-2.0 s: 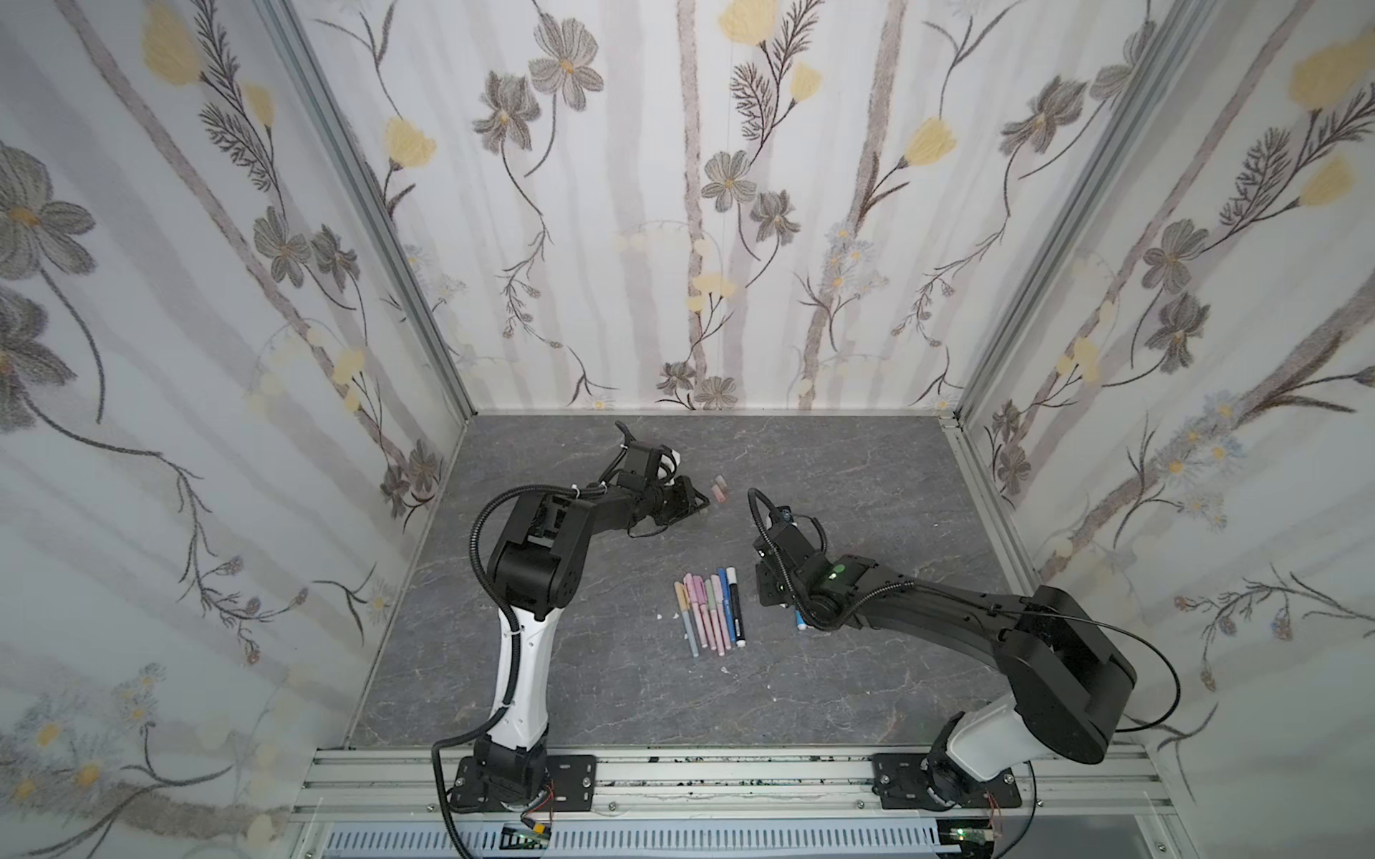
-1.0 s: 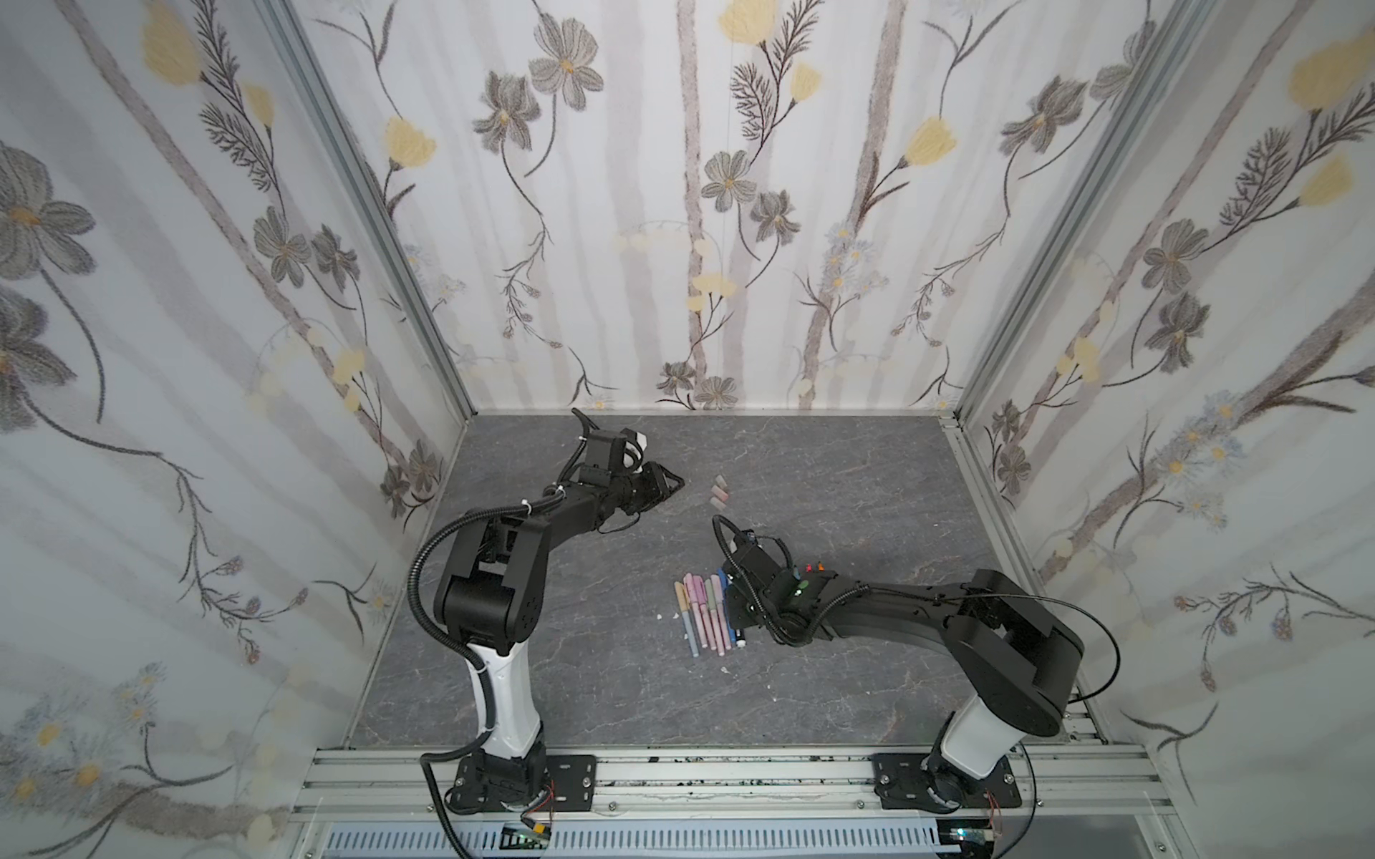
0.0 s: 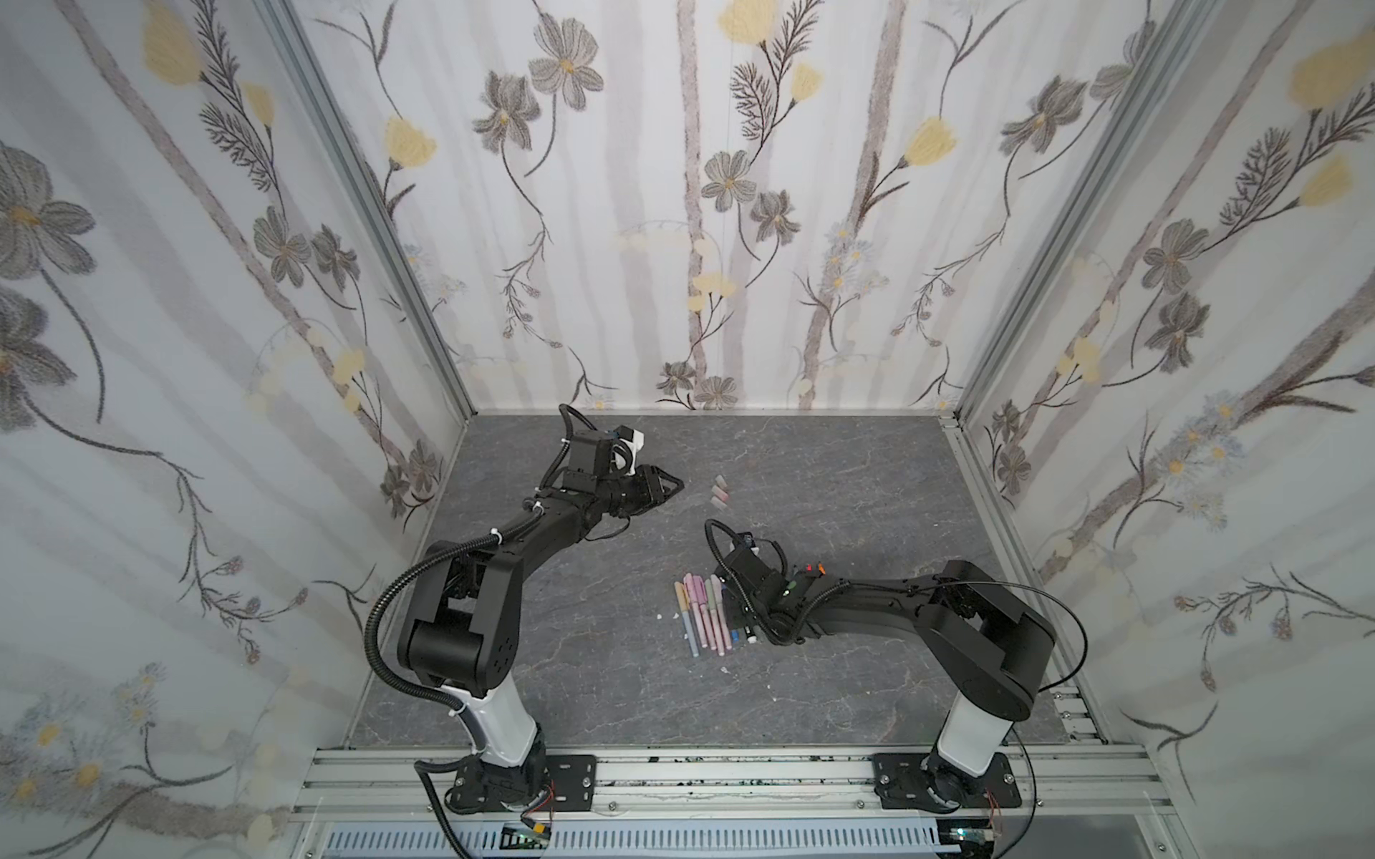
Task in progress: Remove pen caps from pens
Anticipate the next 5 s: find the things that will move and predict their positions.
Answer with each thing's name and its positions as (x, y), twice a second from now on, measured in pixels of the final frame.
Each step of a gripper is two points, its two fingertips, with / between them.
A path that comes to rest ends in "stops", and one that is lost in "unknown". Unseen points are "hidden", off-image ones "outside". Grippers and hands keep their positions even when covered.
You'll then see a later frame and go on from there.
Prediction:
black pen: (741, 606) (754, 593) (760, 583) (763, 584) (765, 576) (765, 576) (765, 574) (767, 571) (767, 568) (767, 567) (762, 591)
white pen cap: hidden (741, 552) (746, 543) (749, 545) (754, 537) (756, 537) (756, 536) (756, 533) (756, 529) (755, 518) (711, 462)
robot's left gripper: (671, 491)/(683, 485) (683, 502)/(697, 495) (713, 510)/(726, 503) (737, 518)/(751, 511) (743, 534)/(757, 527) (757, 536)/(765, 532) (761, 534)/(763, 533) (763, 529)/(766, 528) (763, 527)/(766, 526) (759, 501)/(761, 499) (713, 458)/(715, 456)
robot's right gripper: (731, 592)/(735, 592) (748, 583)/(751, 582) (755, 568)/(757, 568) (755, 572)/(758, 571) (759, 563)/(762, 563) (758, 563)/(761, 562) (757, 562)/(759, 562) (750, 564)/(765, 561) (755, 561)/(761, 560) (753, 564)/(757, 563) (750, 592)/(754, 591)

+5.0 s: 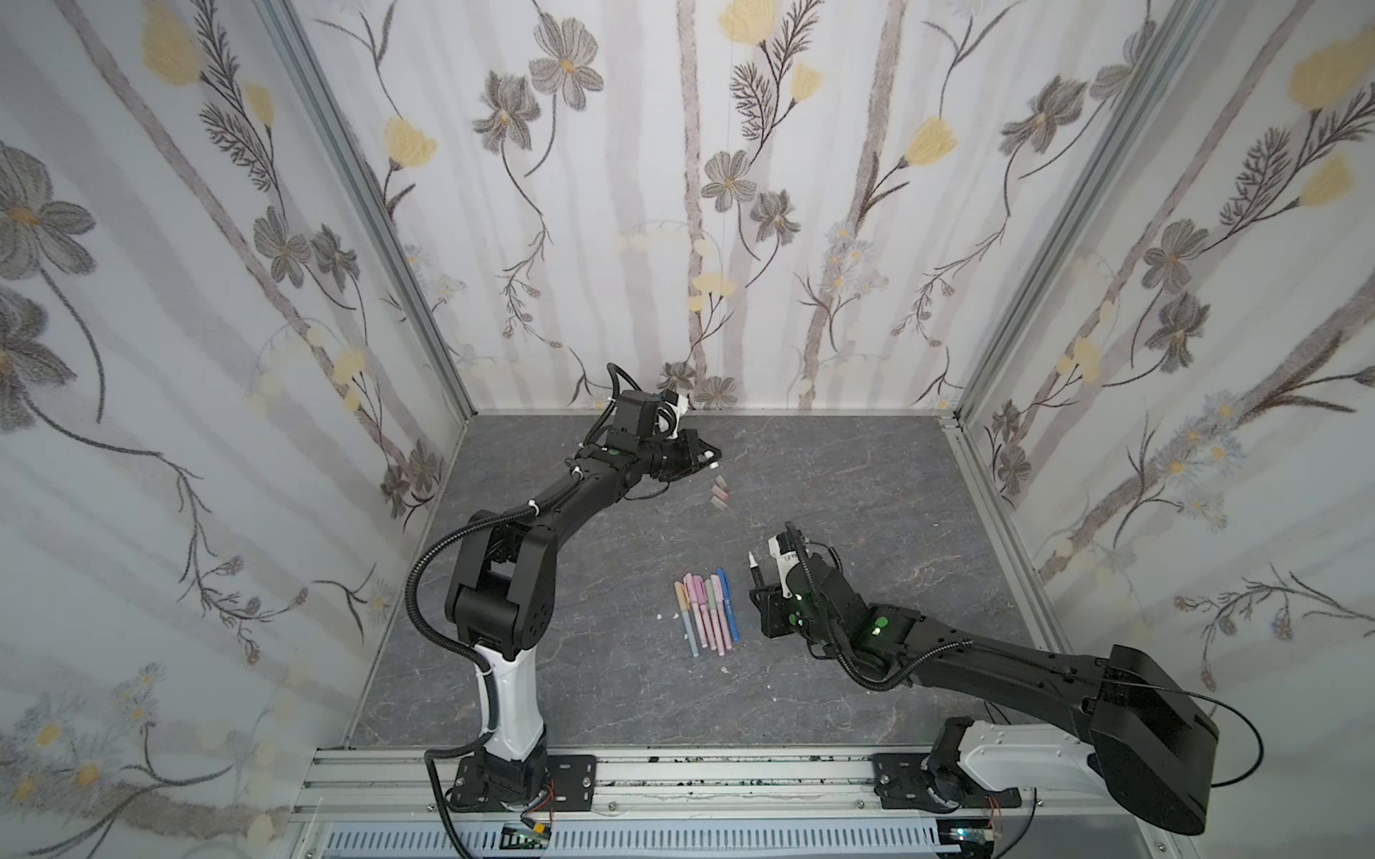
black pen: (763, 591) (754, 595) (767, 601) hidden (788, 603) stops
white pen cap: (713, 460) (673, 496) (670, 505) (672, 509) (684, 527) (701, 514) stops
robot's left gripper: (718, 456)/(720, 455) (678, 492)/(681, 490) (676, 501)/(678, 499) (675, 505)/(677, 504) (690, 525)/(692, 524) (706, 510)/(708, 509) (706, 511)/(712, 506) (708, 511)/(716, 504) (706, 515)/(716, 508) stops
robot's right gripper: (750, 591)/(754, 590) (742, 581)/(747, 581) (762, 590)/(767, 590) (769, 587)/(783, 585) (768, 548)/(786, 547) (781, 558)/(798, 557) (783, 562)/(801, 561) (773, 568)/(791, 566) (752, 567)/(772, 564) (714, 536)/(736, 532) (699, 520)/(721, 518)

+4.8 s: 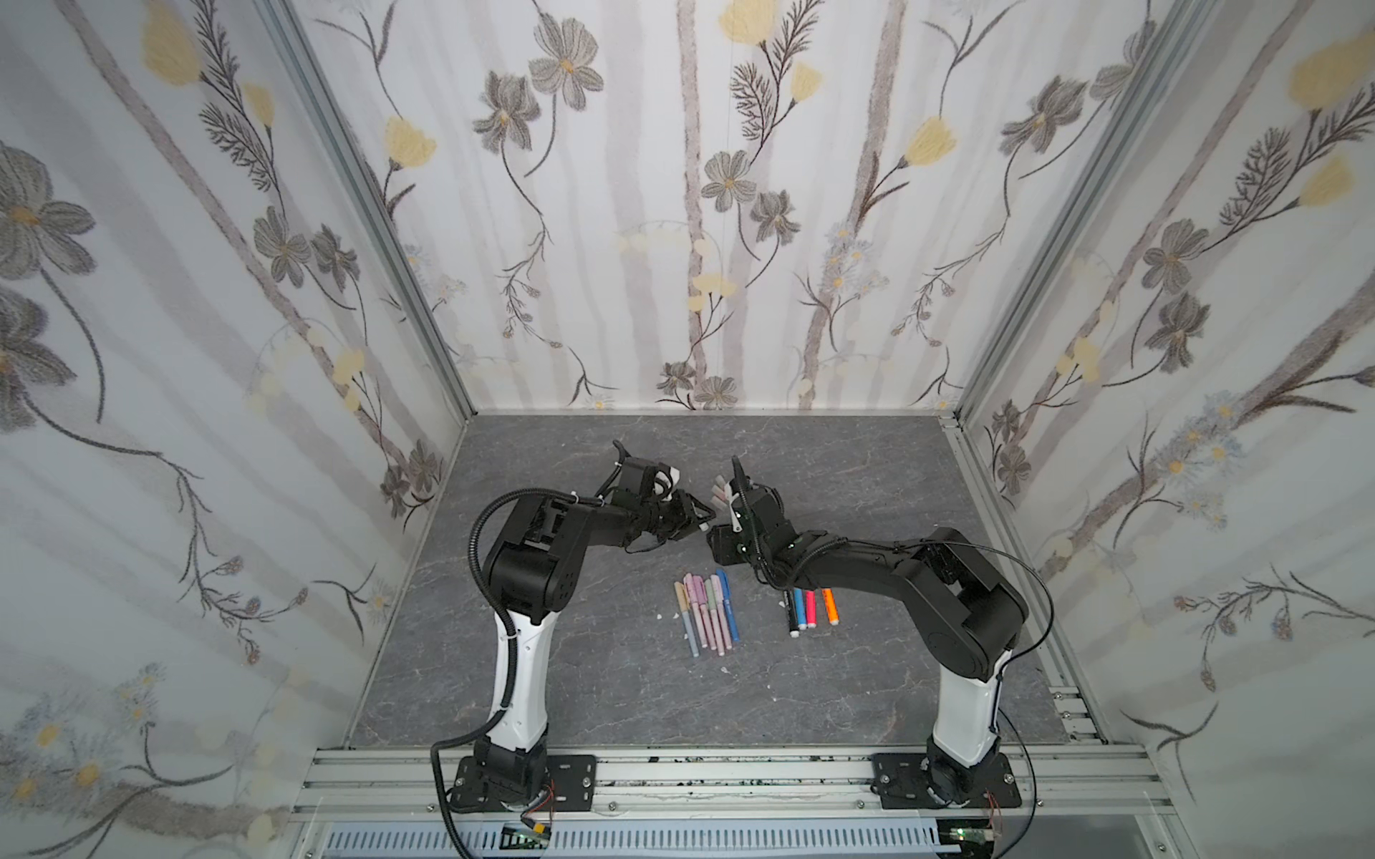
blue pen: (730, 606) (730, 606) (730, 606) (730, 606) (730, 606) (730, 606) (730, 606) hidden (758, 589) (762, 573) (761, 571)
blue pen cap: (724, 580) (724, 580) (724, 580) (724, 580) (724, 580) hidden (724, 580) hidden (746, 561) (752, 545) (751, 545)
robot's left gripper: (705, 522)/(714, 514) (705, 522)/(714, 514) (706, 522)/(714, 514) (705, 522)/(714, 513) (689, 504)/(697, 495) (668, 521)/(678, 513) (665, 529)/(676, 521) (670, 525)/(680, 518) (713, 539)/(724, 532) (741, 544)/(751, 537) (754, 539)/(757, 537)
robot's right gripper: (706, 524)/(728, 521) (699, 513)/(720, 512) (703, 511)/(724, 511) (717, 511)/(738, 512) (730, 534)/(751, 531) (721, 611)/(742, 606) (723, 611)/(740, 607) (732, 603)/(735, 602) (755, 582)/(756, 582) (755, 569)/(757, 569) (753, 568)/(755, 568)

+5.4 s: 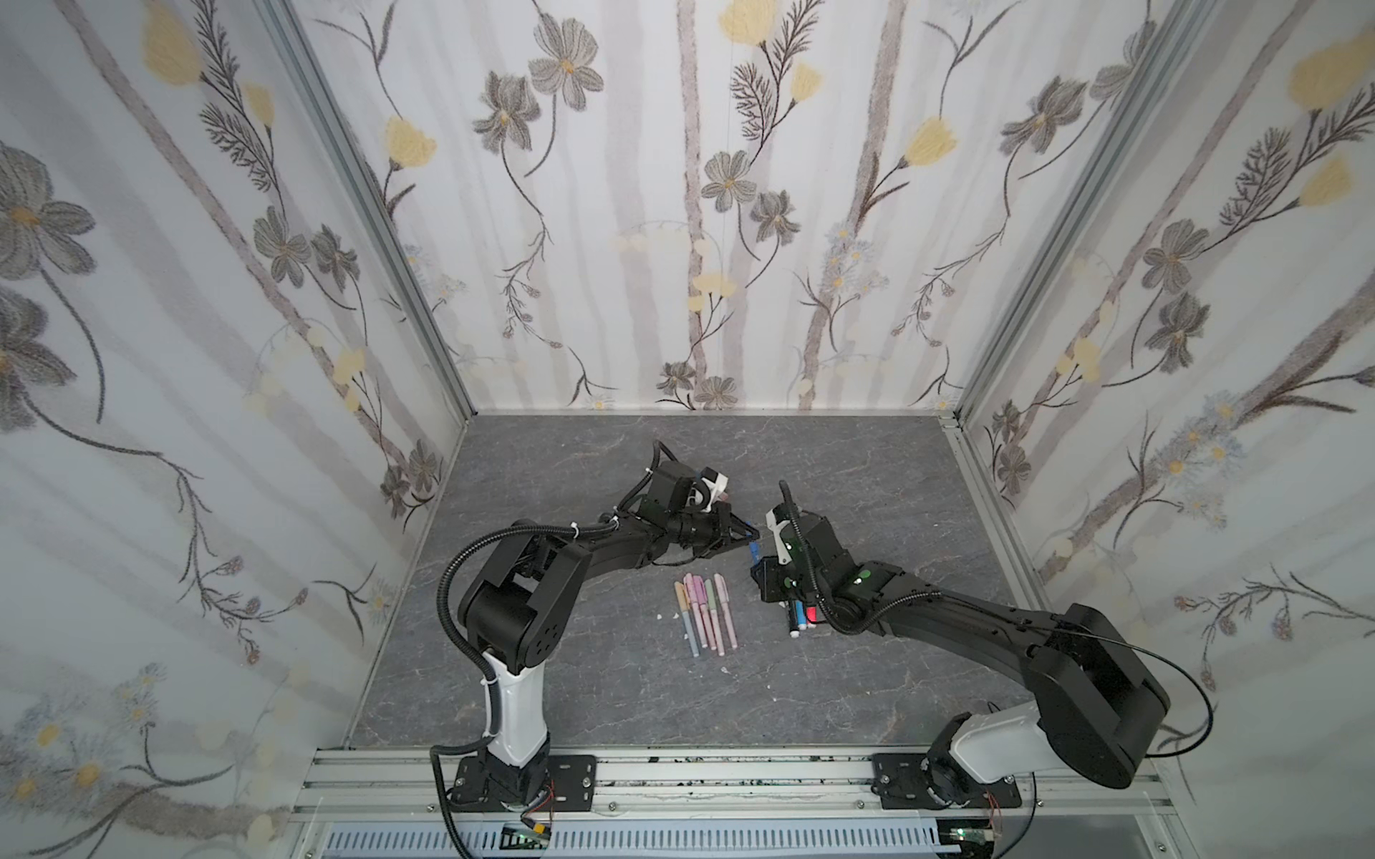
blue pen: (763, 569) (766, 574) (770, 594) (773, 606) (773, 608) (773, 608) hidden hidden hidden hidden hidden
blue pen cap: (754, 543) (748, 526) (723, 516) (699, 530) (693, 542) (695, 533) (698, 523) stops
pale pink pen: (726, 612) (726, 612) (726, 612) (726, 612) (726, 612) (726, 612) (726, 612) (726, 612) (728, 609) (738, 596) (748, 582)
pale pink pen cap: (720, 584) (720, 584) (720, 584) (720, 584) (720, 584) (720, 584) (720, 584) (720, 584) (721, 582) (730, 569) (739, 556)
robot's left gripper: (756, 537)/(758, 536) (757, 530)/(759, 528) (728, 485)/(730, 484) (695, 533)/(696, 531) (696, 533)/(697, 531) (699, 529)/(700, 527) (701, 516)/(706, 512) (694, 513)/(702, 505) (672, 517)/(681, 508) stops
robot's right gripper: (750, 565)/(758, 564) (752, 561)/(754, 561) (761, 602)/(763, 602) (761, 602)/(764, 602) (762, 599)/(777, 599) (752, 571)/(767, 570) (735, 585)/(750, 582) (722, 592)/(738, 589) (713, 602)/(728, 598) (717, 605)/(727, 602) (732, 602)/(734, 602)

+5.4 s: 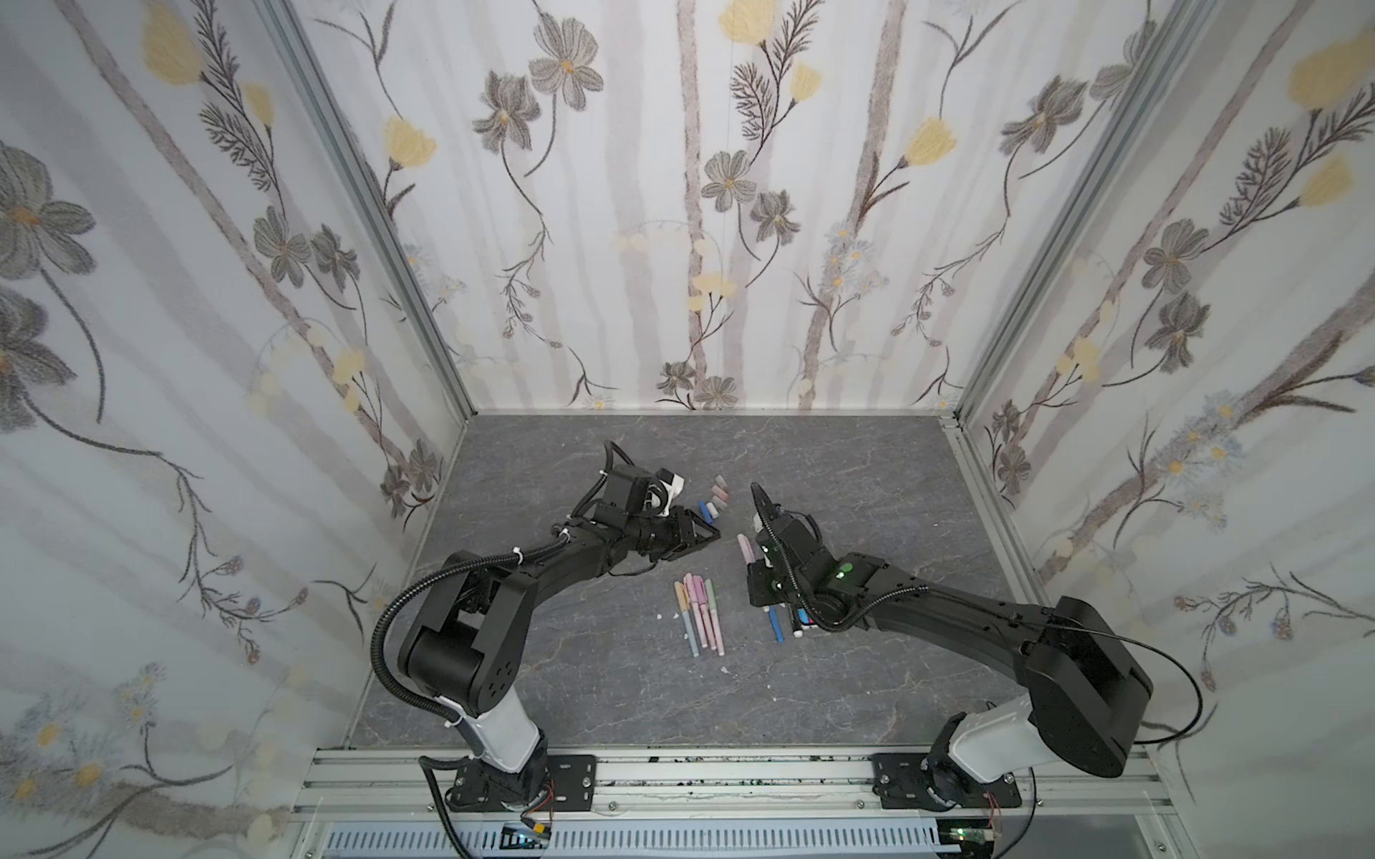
pale pink pen: (756, 571) (758, 566) (756, 565) (757, 563) (759, 571) (761, 597) (763, 612) stops
pale pink pen cap: (746, 545) (747, 540) (747, 539) (749, 536) (734, 530) (696, 525) (673, 525) (675, 530) stops
robot's left gripper: (709, 542)/(719, 535) (738, 548)/(748, 541) (748, 539)/(752, 536) (752, 534)/(754, 532) (740, 494)/(743, 493) (699, 500)/(700, 498) (677, 522)/(679, 521) stops
robot's right gripper: (749, 570)/(751, 569) (750, 558)/(752, 558) (747, 557)/(748, 557) (749, 559)/(751, 559) (747, 587)/(749, 587) (748, 600)/(750, 599) (754, 609)/(756, 609) (755, 600)/(757, 600) (752, 587)/(769, 585) (757, 569)/(774, 567) (757, 570)/(773, 568)

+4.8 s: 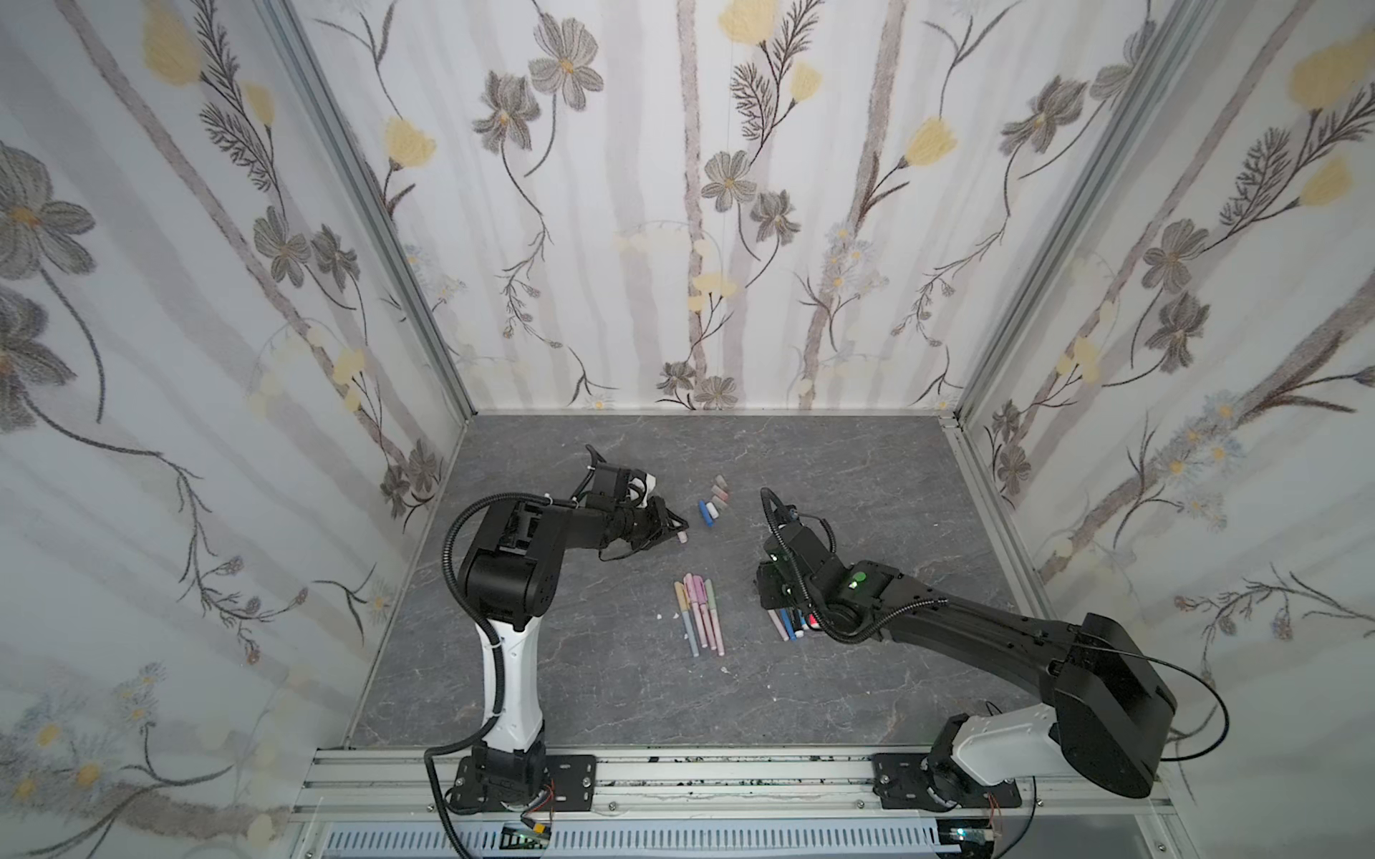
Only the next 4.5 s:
pink pen with beige cap: (715, 618) (715, 618) (715, 618) (715, 618) (715, 618) (715, 618) (715, 618) (727, 602) (741, 581) (748, 569)
robot's left gripper: (685, 527)/(687, 525) (686, 526)/(689, 523) (689, 520)/(697, 514) (683, 518)/(691, 511) (665, 517)/(673, 510) (661, 526)/(670, 518) (662, 528)/(670, 521) (676, 527)/(685, 520) (720, 543)/(727, 536) (736, 532)/(743, 525)
robot's right gripper: (756, 569)/(773, 568) (758, 570)/(775, 568) (759, 572)/(776, 570) (738, 589)/(754, 586) (710, 605)/(726, 602) (705, 618)/(721, 614) (711, 616)/(717, 615) (741, 596)/(743, 596) (748, 567)/(750, 567) (743, 564)/(744, 564)

